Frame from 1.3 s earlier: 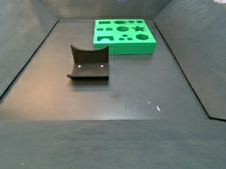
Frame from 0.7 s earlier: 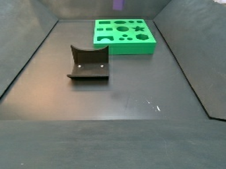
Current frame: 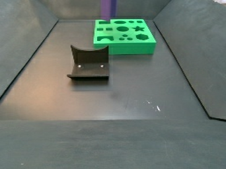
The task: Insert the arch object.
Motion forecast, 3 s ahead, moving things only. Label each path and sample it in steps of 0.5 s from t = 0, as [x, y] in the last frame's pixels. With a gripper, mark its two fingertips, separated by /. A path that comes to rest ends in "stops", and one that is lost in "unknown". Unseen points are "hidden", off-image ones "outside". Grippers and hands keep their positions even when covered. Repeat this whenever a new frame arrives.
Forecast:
purple arch block: [109, 4] [108, 7] [106, 14] [105, 17] [106, 19] [102, 22] [103, 26]
robot gripper: outside outside [106, 4]/[106, 1] [105, 6]/[105, 3] [105, 9]/[105, 6] [102, 14]/[102, 11] [103, 22]/[103, 19]

